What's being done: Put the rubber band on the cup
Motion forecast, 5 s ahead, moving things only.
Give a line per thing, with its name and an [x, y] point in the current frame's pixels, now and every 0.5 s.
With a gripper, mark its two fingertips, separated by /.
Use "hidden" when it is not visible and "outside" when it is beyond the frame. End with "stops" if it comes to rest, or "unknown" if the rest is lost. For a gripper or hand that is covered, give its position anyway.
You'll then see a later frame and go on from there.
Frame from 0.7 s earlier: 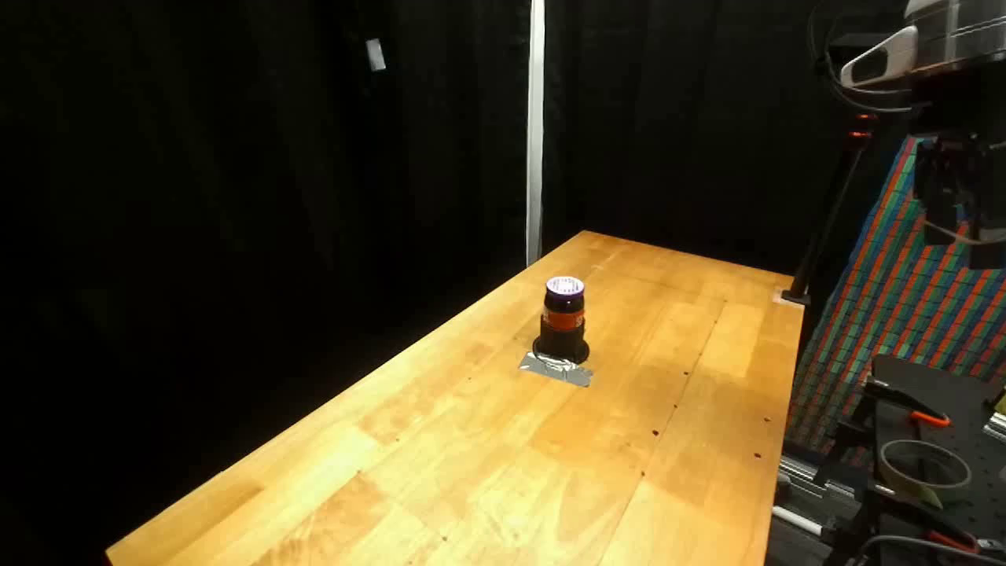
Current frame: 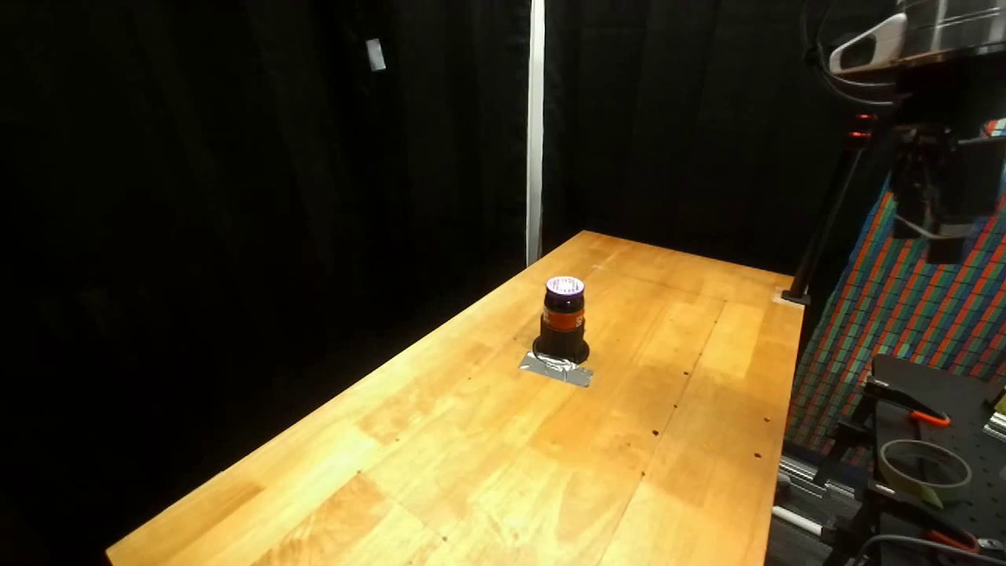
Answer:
thin tan rubber band: [926, 226] [793, 232] [661, 238] [537, 246] [534, 268] [547, 274] [556, 285] [562, 290] [576, 298] stops
gripper: [905, 237]/[939, 261] [735, 210]/[721, 245] [609, 214]/[578, 240] [553, 245]/[522, 265] [547, 271]/[519, 290] [561, 272]/[534, 292] [569, 287]/[543, 306] [577, 291]/[550, 309] [598, 297]/[571, 315] [609, 307]/[583, 325] [600, 317]/[583, 328]

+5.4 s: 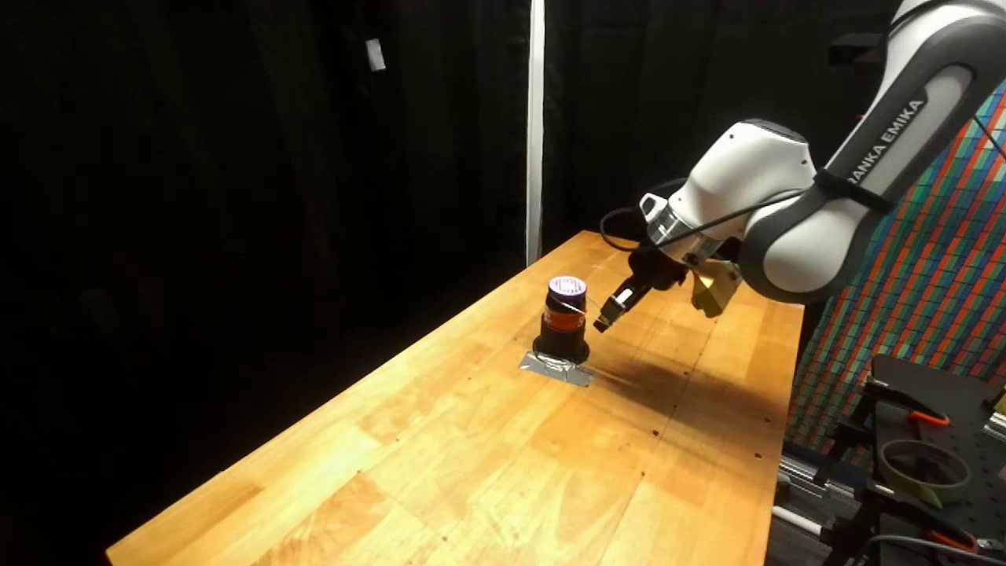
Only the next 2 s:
gripper: [601, 327]/[597, 330] [596, 316]/[594, 318] [593, 307]/[592, 309] [588, 294]/[586, 296] [574, 284]/[571, 286]

